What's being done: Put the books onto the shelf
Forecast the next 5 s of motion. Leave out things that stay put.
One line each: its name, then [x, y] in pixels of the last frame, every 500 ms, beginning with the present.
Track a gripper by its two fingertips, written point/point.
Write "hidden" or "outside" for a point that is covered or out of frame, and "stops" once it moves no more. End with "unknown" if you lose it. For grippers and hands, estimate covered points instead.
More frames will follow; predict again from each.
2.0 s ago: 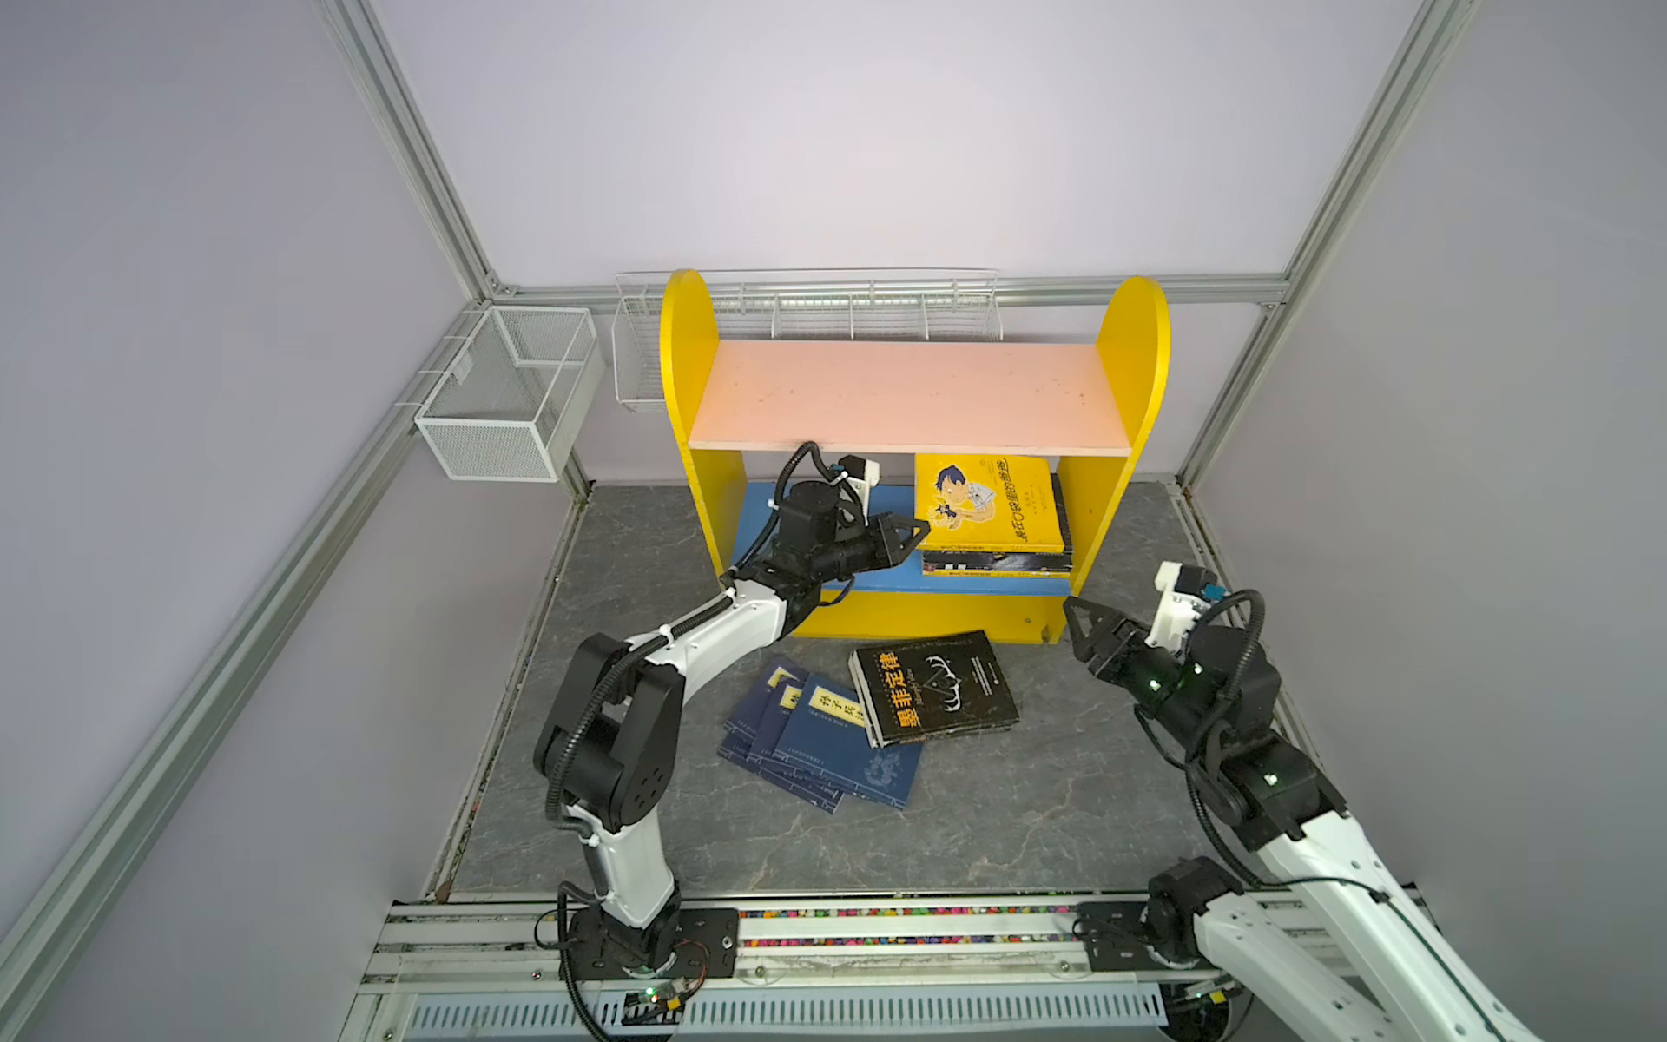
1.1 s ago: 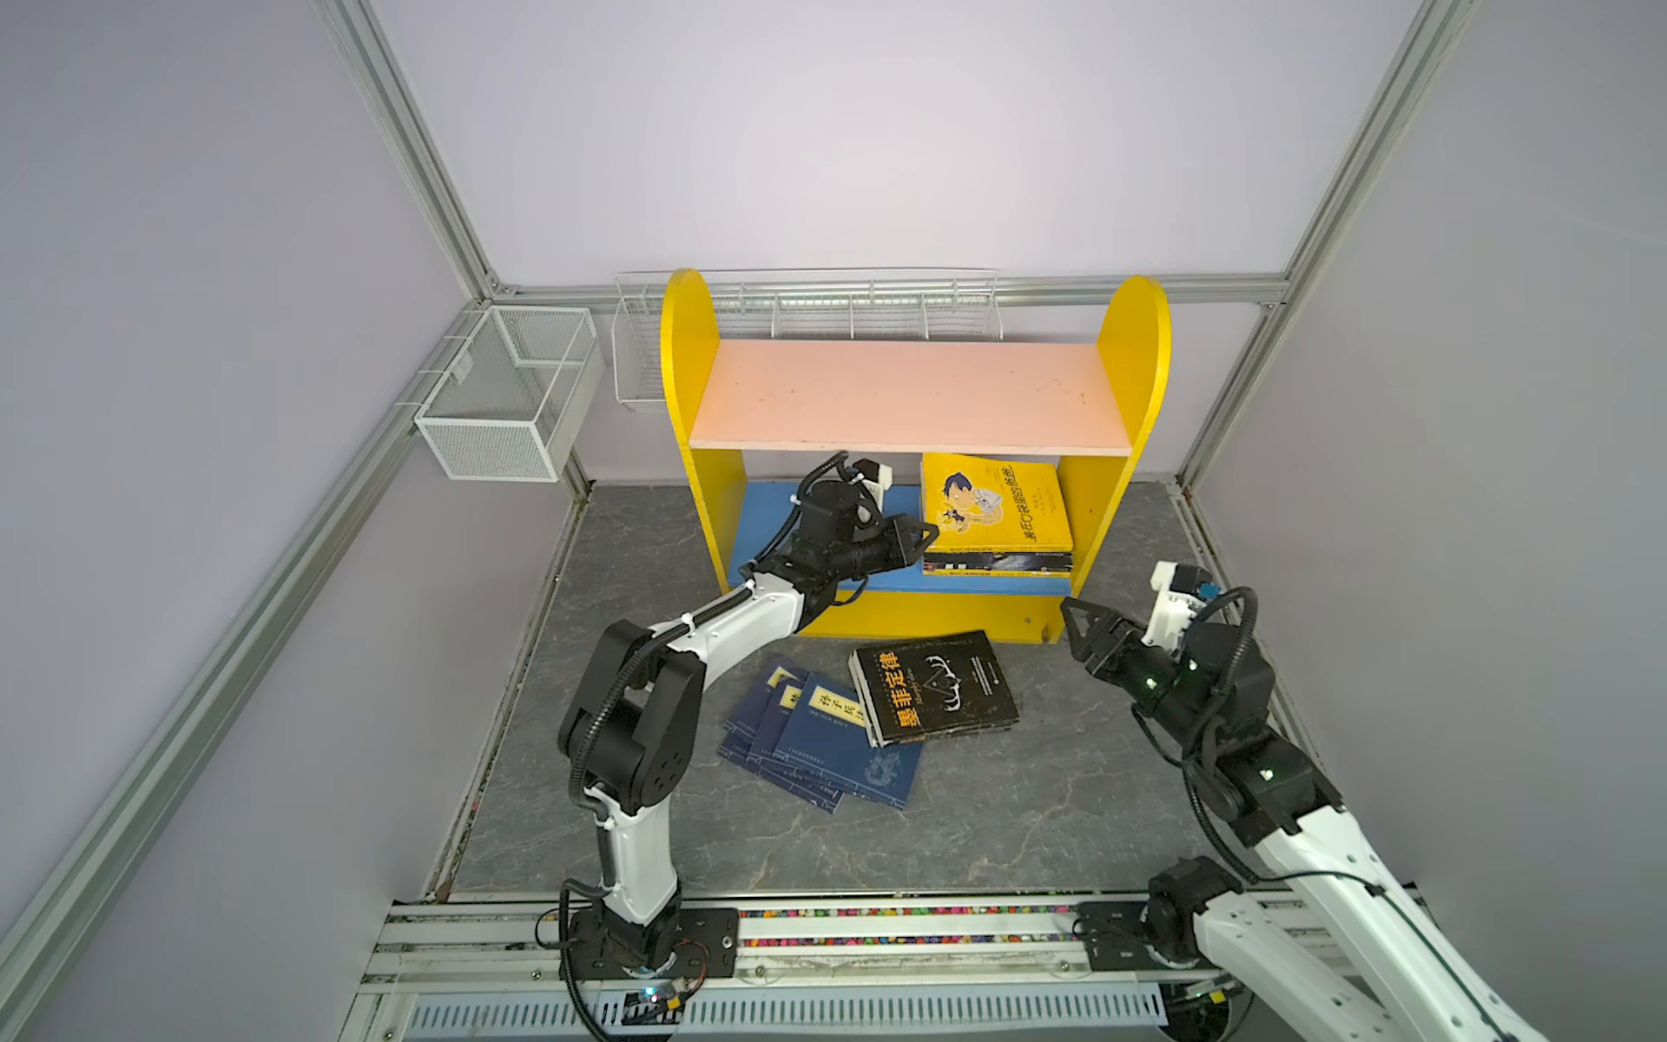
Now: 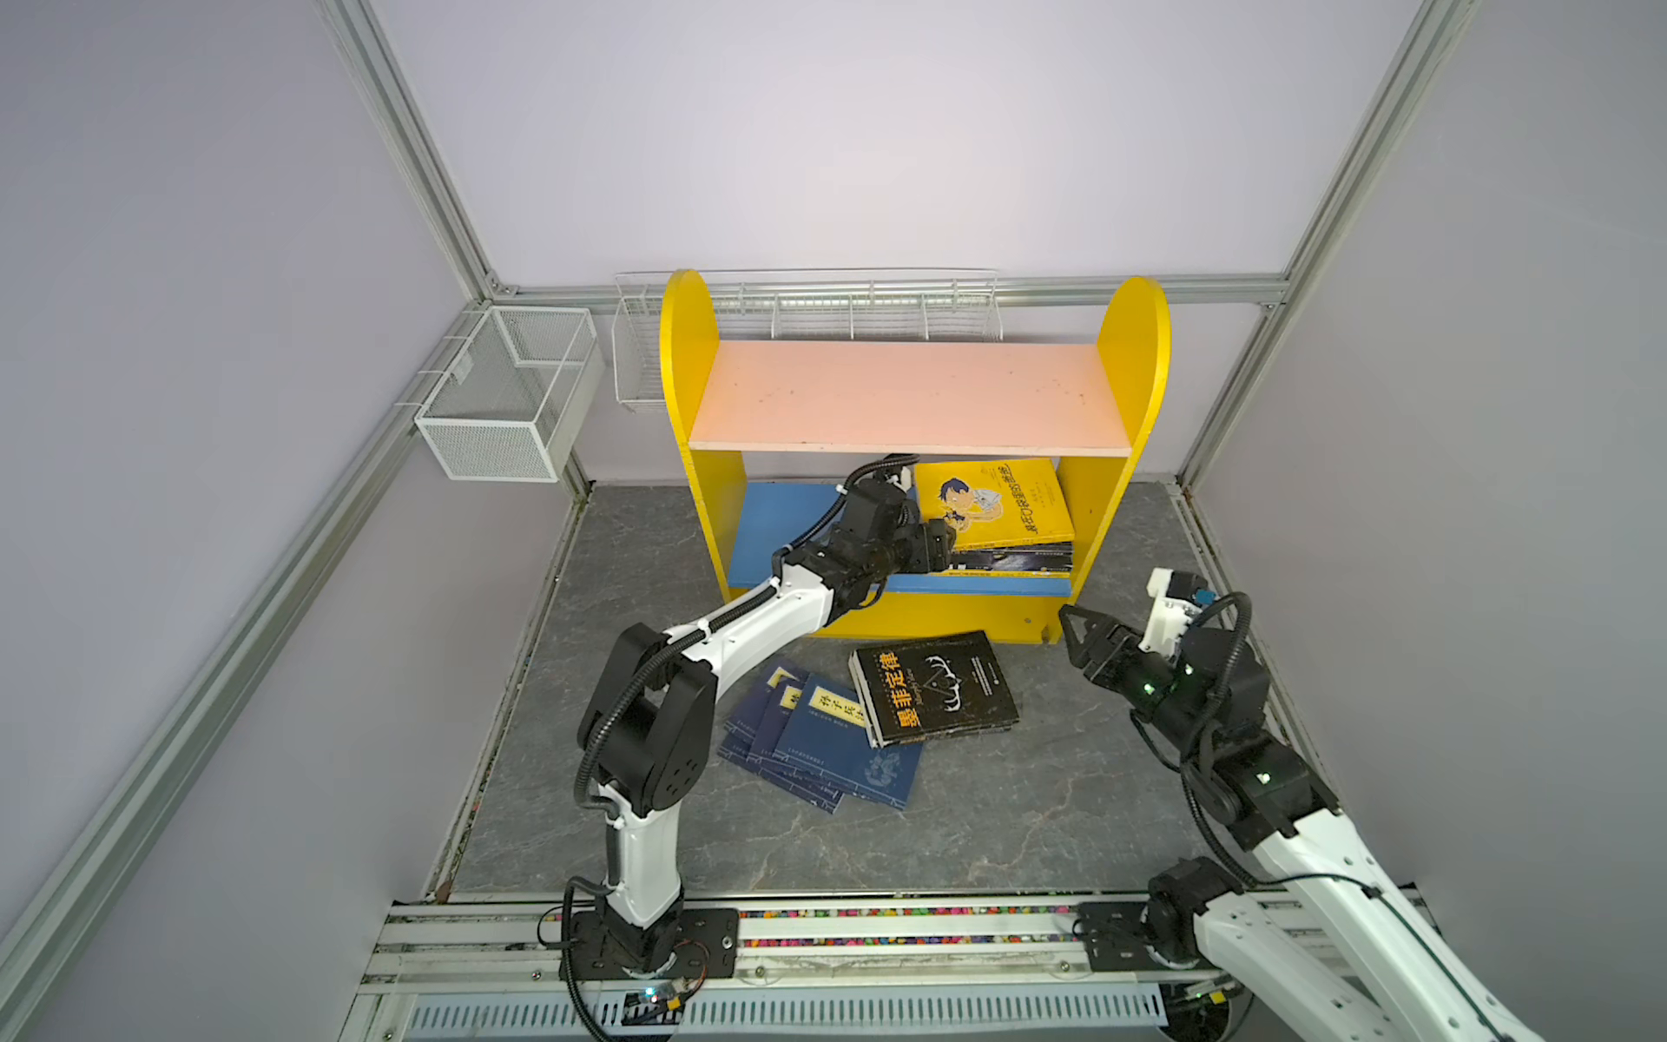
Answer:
black book with antlers: [933, 685] [933, 685] [933, 685] [933, 683] [933, 678] [933, 675] [946, 665] [955, 636] [960, 600] [965, 564] [964, 541]
robot's left gripper: [905, 536]/[955, 534] [852, 561]/[905, 558] [824, 650]/[876, 646] [832, 665]/[871, 662] [852, 666]/[872, 664] [856, 664]/[875, 662] [872, 670]/[891, 669] [848, 652]/[881, 646] [808, 618]/[839, 604] [846, 633]/[877, 619] [907, 635]/[927, 628]
robot's right gripper: [1061, 609]/[1086, 620] [1040, 634]/[1073, 646] [990, 704]/[1027, 714] [981, 708]/[1013, 719] [982, 687]/[1011, 697] [989, 670]/[1014, 679] [978, 656]/[990, 661] [986, 661]/[992, 663] [991, 645]/[995, 645] [1005, 575]/[1009, 576] [1008, 545]/[1011, 546]

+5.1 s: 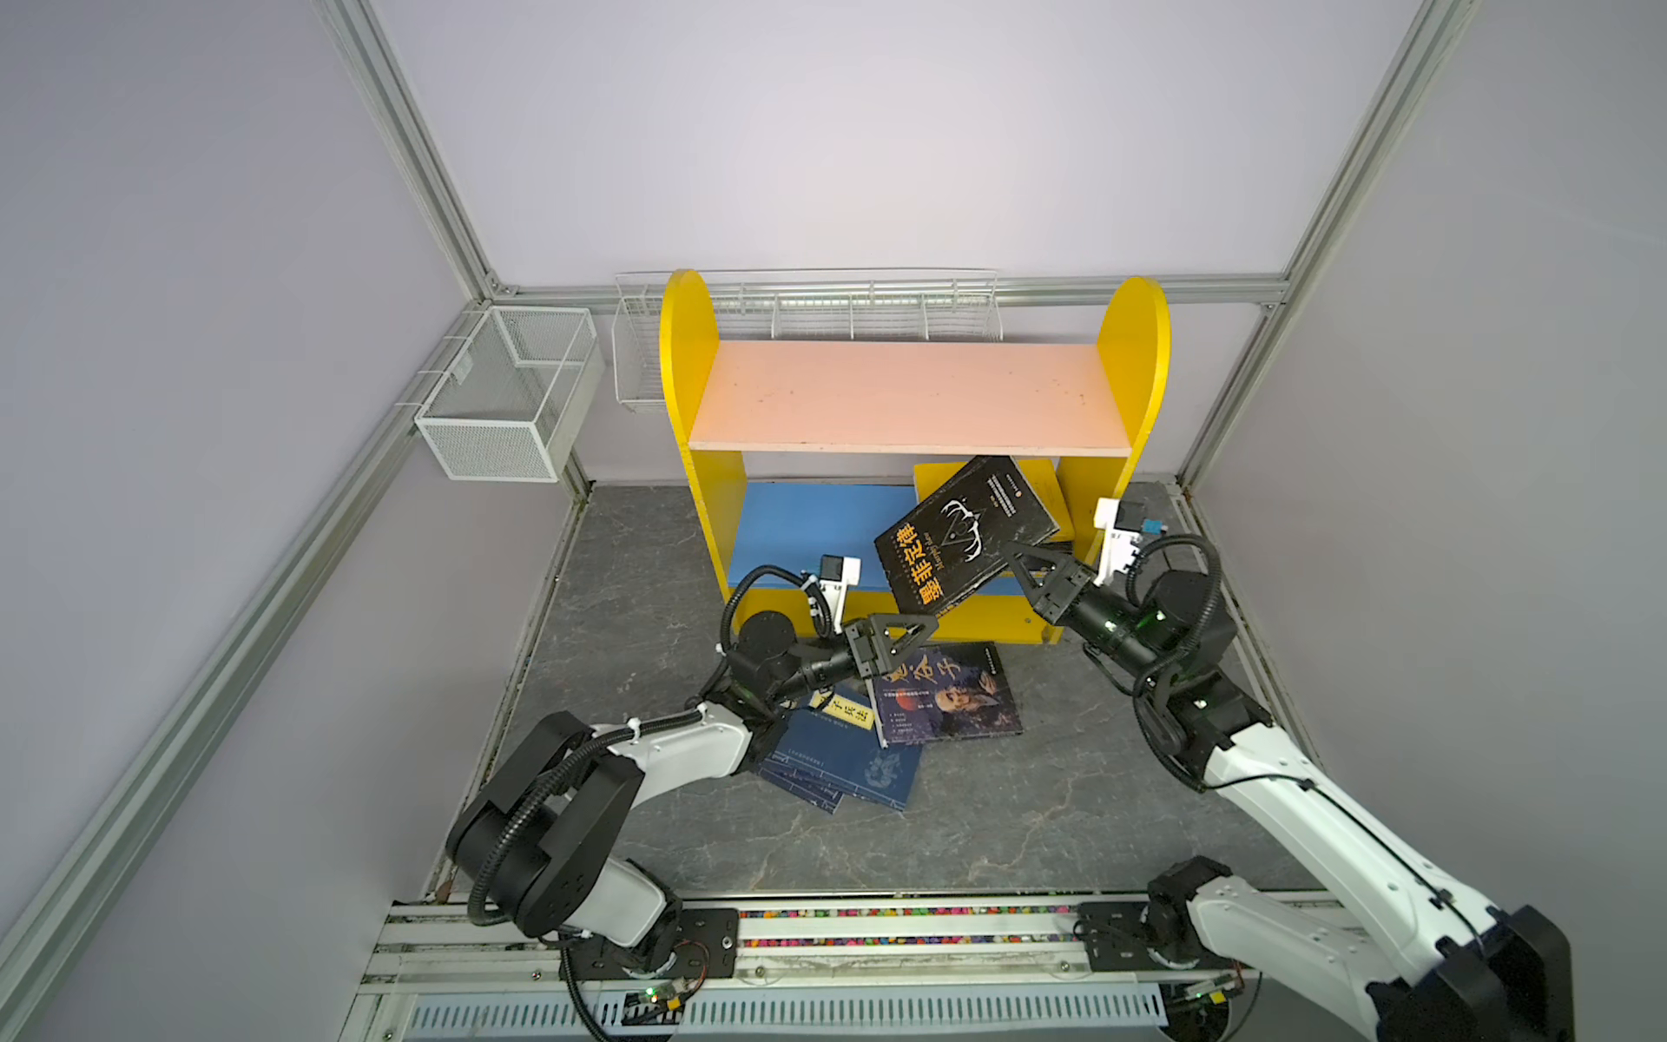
black book with antlers: [964, 537] [968, 535] [962, 524] [943, 500] [969, 492] [990, 493] [990, 495] [987, 498] [987, 496] stops
robot's left gripper: [917, 627]/[934, 624] [928, 616]/[936, 612] [927, 597]/[928, 596] [897, 551]/[901, 550] [920, 531]/[924, 530] [943, 525]/[947, 525] [925, 522]/[962, 517] [883, 520]/[935, 513] [855, 491]/[902, 473] [873, 479]/[919, 460] [903, 473]/[947, 458]
robot's right gripper: [1005, 545]/[1008, 547] [1006, 545]/[1009, 547] [1021, 548]/[1024, 550] [1037, 590]/[1056, 600] [1062, 612]/[1086, 625] [1063, 617]/[1088, 630] [1061, 621]/[1085, 634] [1060, 622]/[1082, 634] [1062, 627]/[1084, 638] stops

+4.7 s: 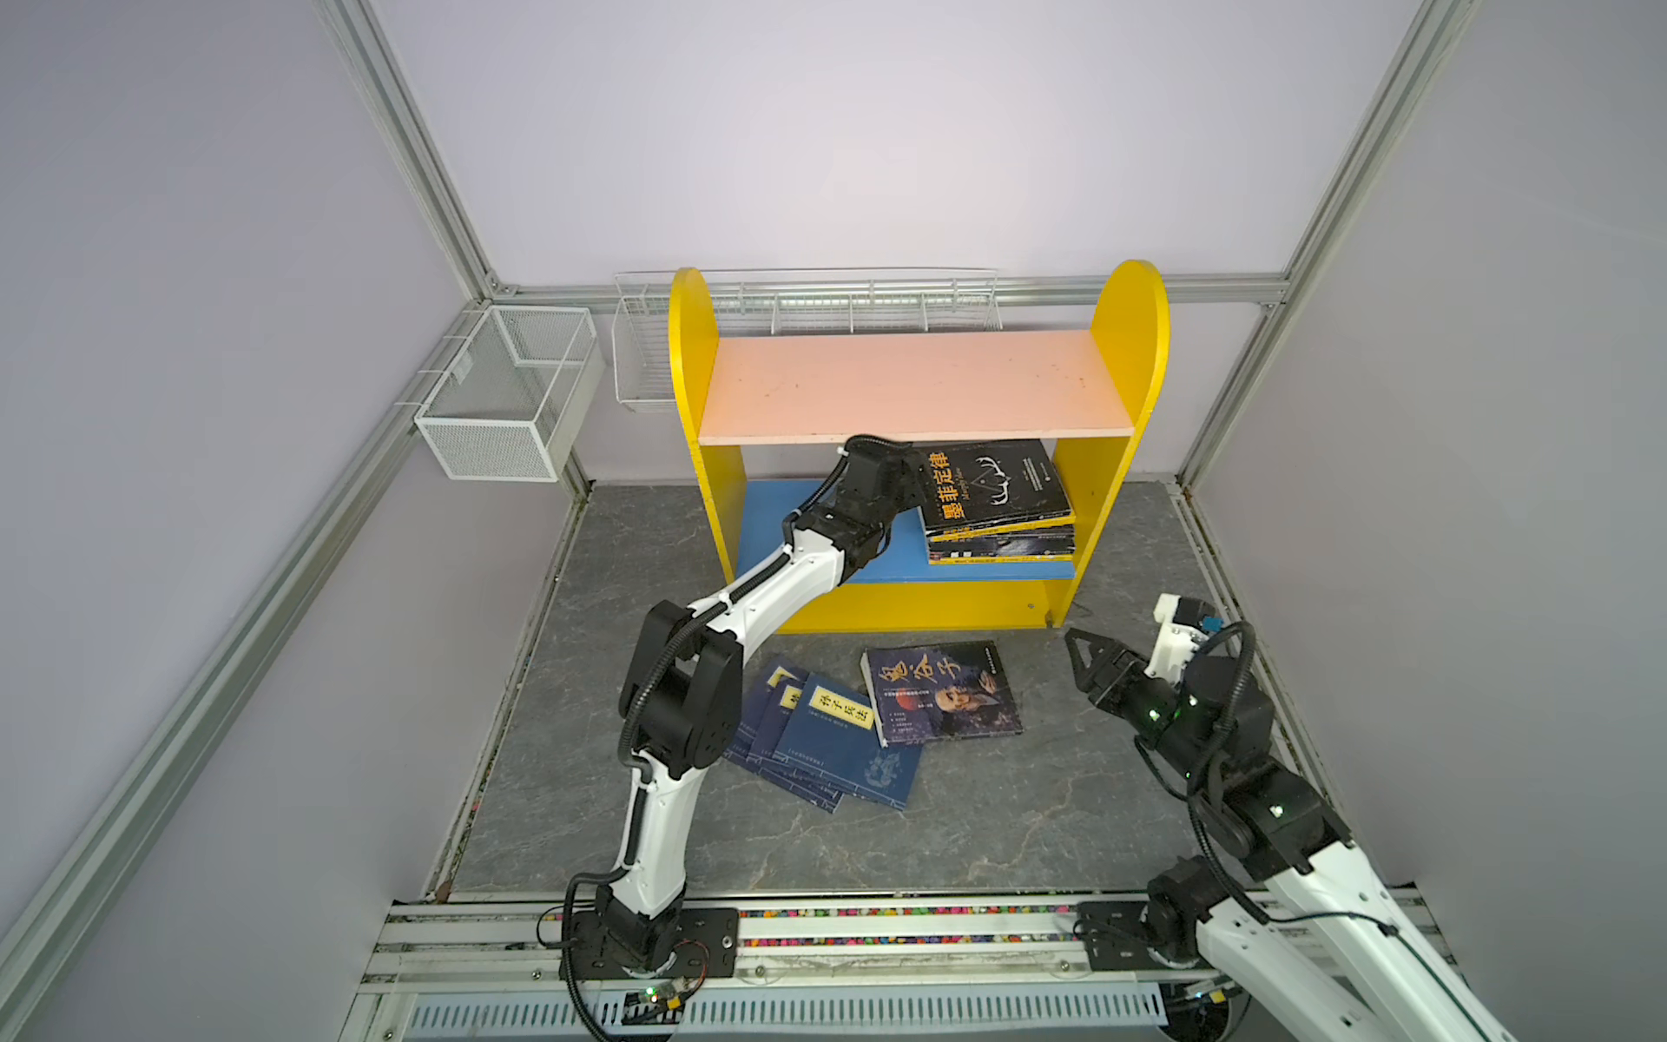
robot's left gripper: [881, 477]/[926, 460] [911, 472]/[955, 459] [926, 468]/[970, 457] [878, 483]/[925, 467] [847, 590]/[899, 581] [788, 662]/[840, 646] [794, 665]/[845, 650] [799, 665]/[850, 651] [823, 659]/[874, 648] [842, 644]/[895, 639] [865, 633]/[912, 635]
robot's right gripper: [1069, 632]/[1091, 644] [1070, 634]/[1093, 646] [1070, 639]/[1094, 650] [1053, 634]/[1072, 640] [1021, 565]/[1032, 567] [1017, 552]/[1028, 555] [1020, 534]/[1031, 536] [1024, 526]/[1035, 528] [1004, 602]/[1039, 609] [955, 719]/[983, 736] [952, 732]/[977, 757]

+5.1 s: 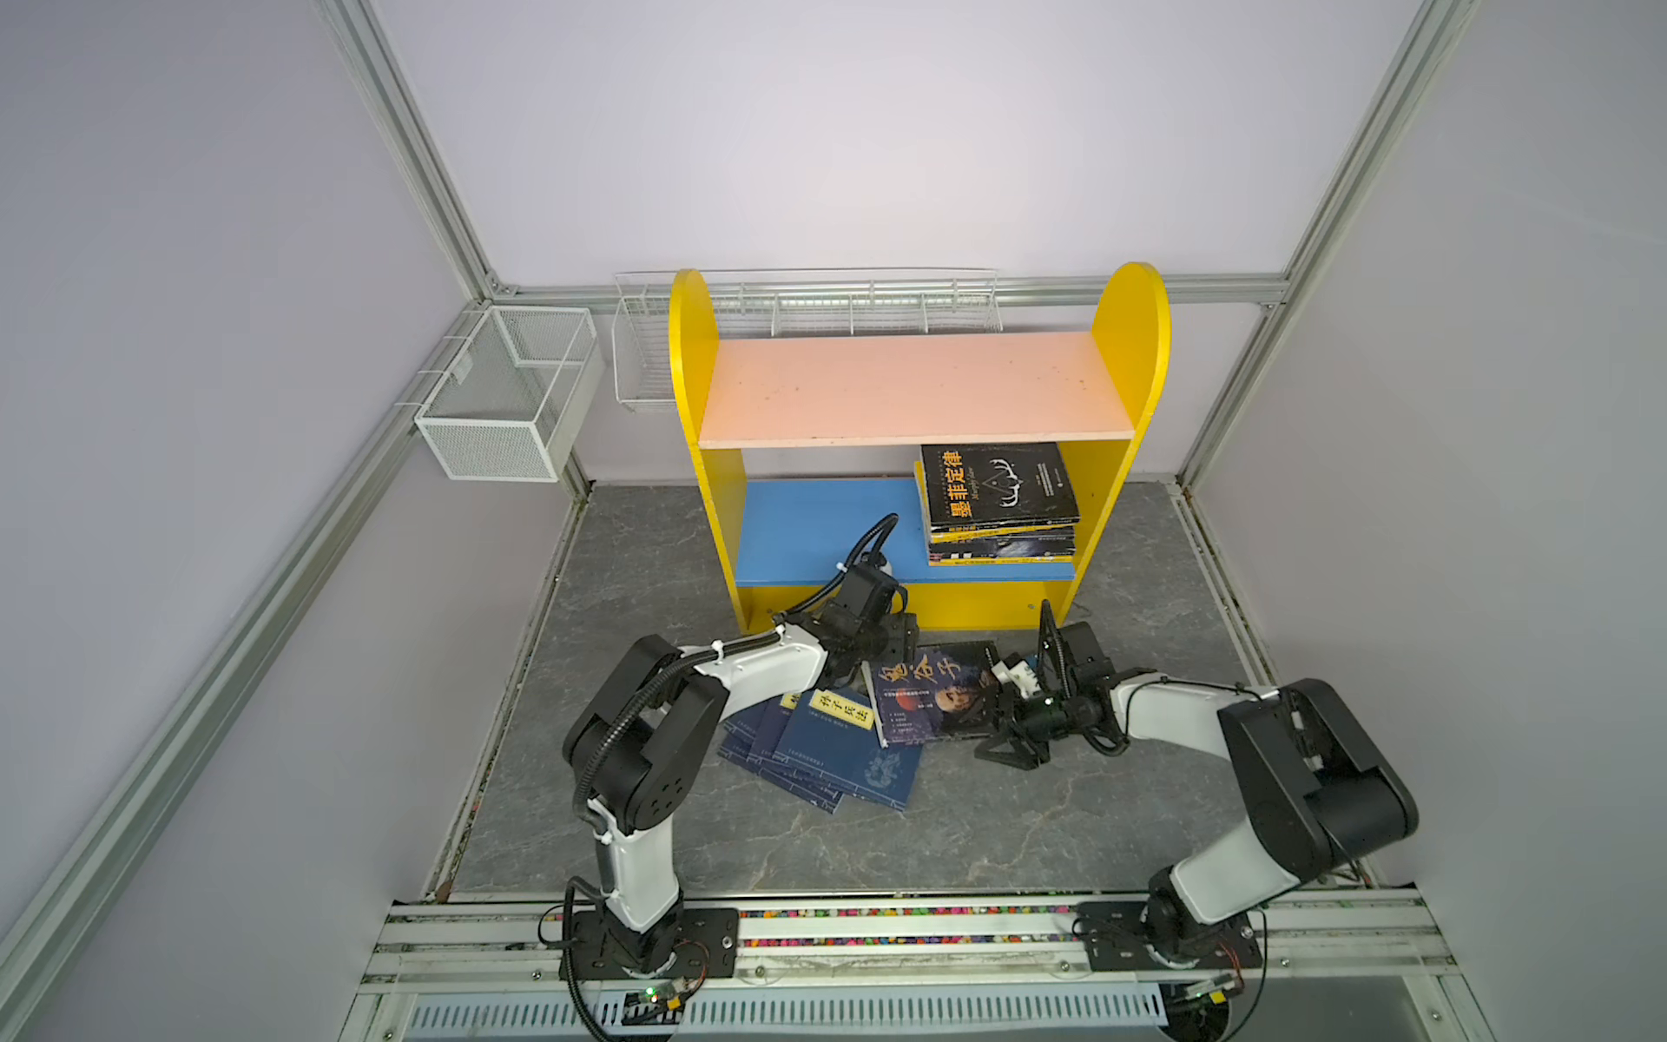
purple illustrated book: [940, 693] [940, 680] [940, 680] [944, 680] [956, 676] [969, 670] [1012, 638] [1023, 586] [1007, 553] [998, 542] [947, 498]
robot's left gripper: [873, 631]/[917, 635] [905, 645]/[937, 652] [876, 652]/[915, 656] [875, 661]/[912, 667] [883, 667]/[917, 673] [891, 670]/[924, 675] [872, 606]/[913, 601] [923, 649]/[951, 639] [954, 635]/[971, 633] [958, 616]/[960, 615] [901, 540]/[904, 539]
robot's right gripper: [953, 727]/[976, 753] [971, 688]/[994, 712] [976, 720]/[1002, 740] [954, 714]/[975, 734] [967, 700]/[982, 717] [976, 659]/[980, 663] [1033, 627]/[1036, 631] [1048, 580]/[1051, 584] [1031, 547]/[1034, 551] [1026, 541]/[1029, 544] [1052, 567]/[1068, 583]

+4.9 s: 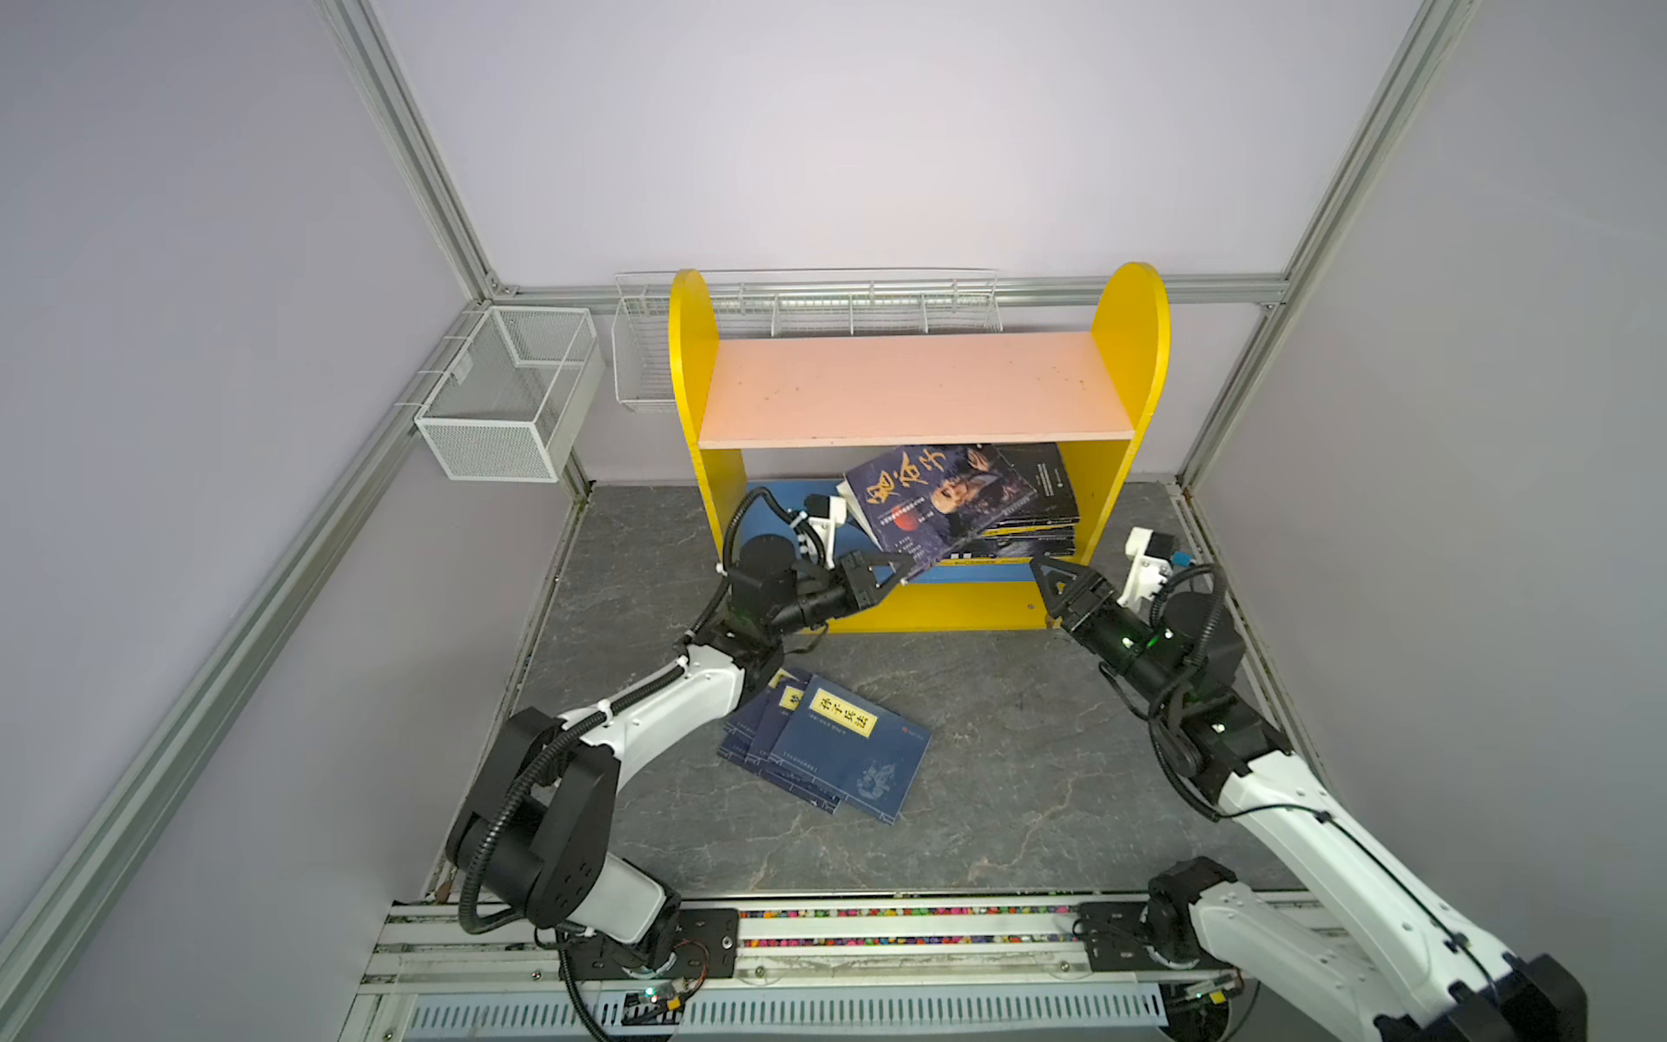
purple illustrated book: [938, 500] [982, 487] [1005, 479] [991, 473] [965, 491] [972, 495] [970, 498] [962, 485] [967, 477] [983, 475] [1003, 472]
robot's left gripper: [909, 564]/[912, 562] [923, 528]/[927, 528] [948, 524]/[952, 523] [944, 525]/[948, 525] [931, 551]/[935, 549] [938, 561]/[941, 559] [939, 562]/[942, 561] [892, 569]/[916, 566] [878, 593]/[904, 590] stops
robot's right gripper: [1034, 558]/[1049, 574] [1078, 604]/[1101, 623] [1079, 621]/[1103, 640] [1069, 619]/[1093, 636] [1016, 549]/[1034, 564] [1001, 529]/[1010, 540] [988, 527]/[991, 531] [975, 507]/[977, 512] [979, 489]/[981, 494] [1010, 495]/[1011, 500] [1012, 489]/[1014, 495]

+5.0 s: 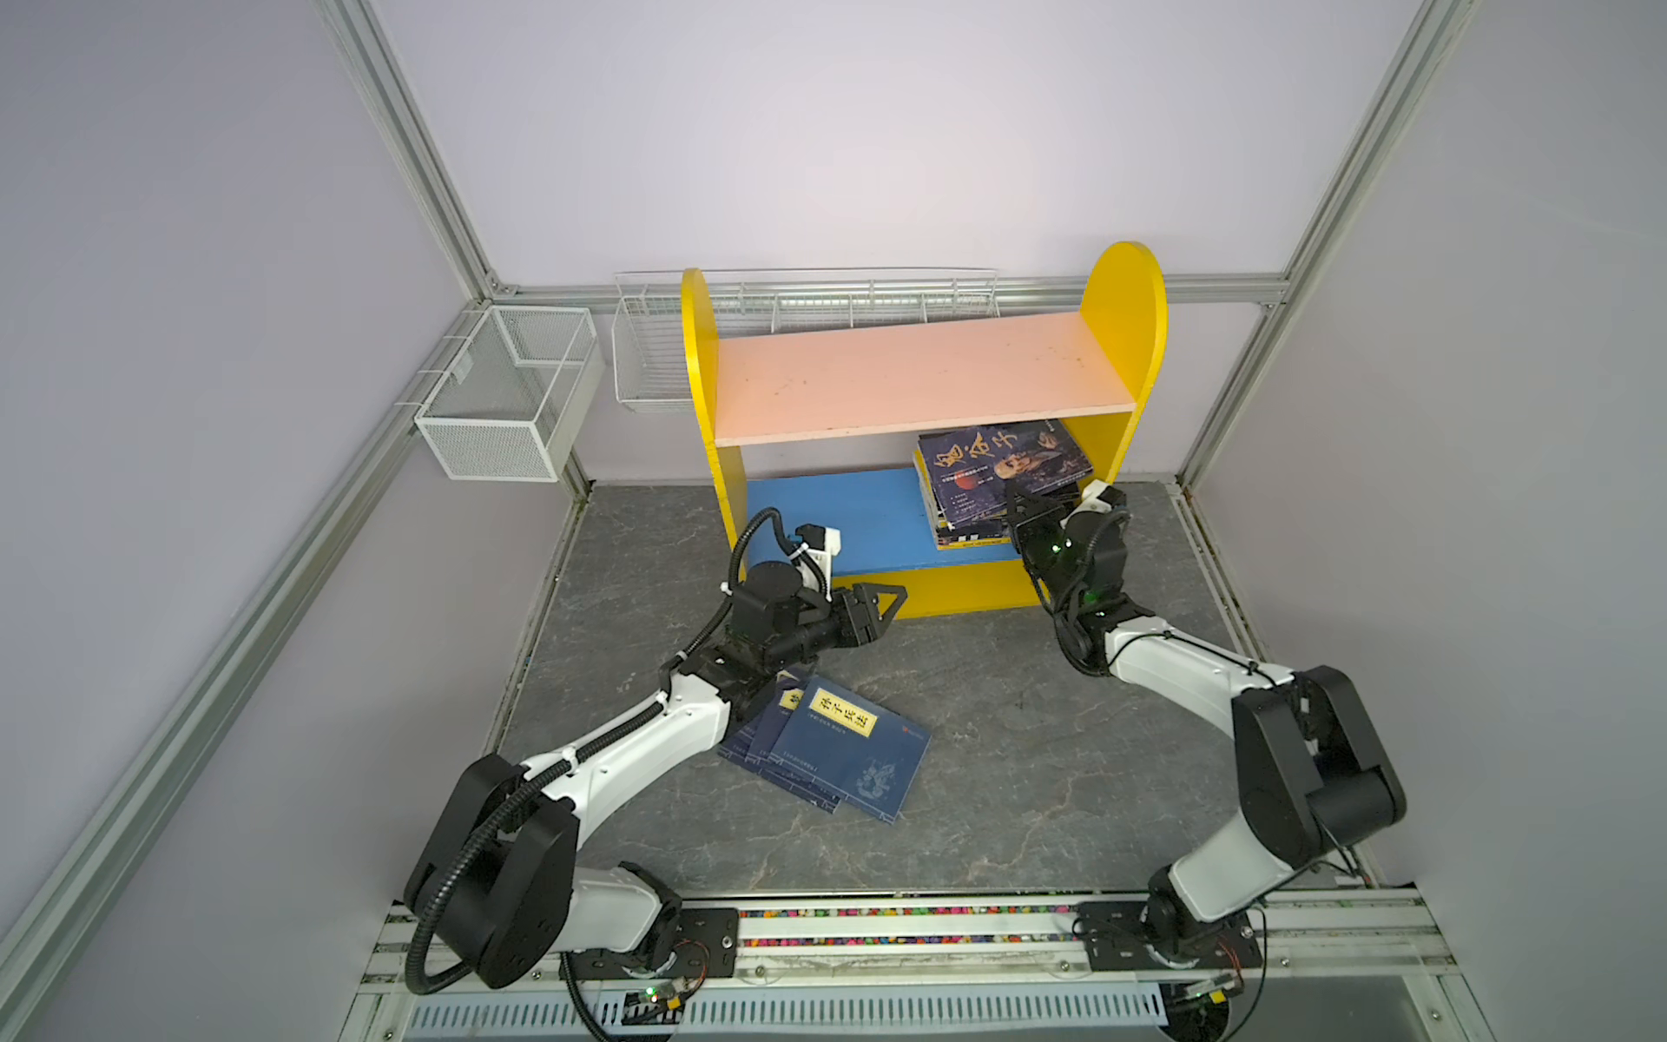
robot's left gripper: [877, 597]/[904, 593] [879, 598]/[905, 594] [881, 597]/[906, 592] [876, 601]/[902, 595] [824, 627]/[855, 614] [816, 627]/[848, 613] [819, 629]/[850, 616] [816, 638]/[847, 626] [774, 714]/[809, 701] [774, 729]/[805, 719] [790, 735]/[818, 727]
robot's right gripper: [1012, 489]/[1014, 495] [1007, 472]/[1010, 492] [994, 485]/[1011, 519] [1013, 500]/[1029, 515] [1004, 527]/[1013, 534] [1010, 506]/[1020, 513] [1007, 496]/[1015, 503] [1002, 539]/[1027, 553] [914, 779]/[945, 762] [899, 795]/[925, 780] [884, 719]/[902, 712]

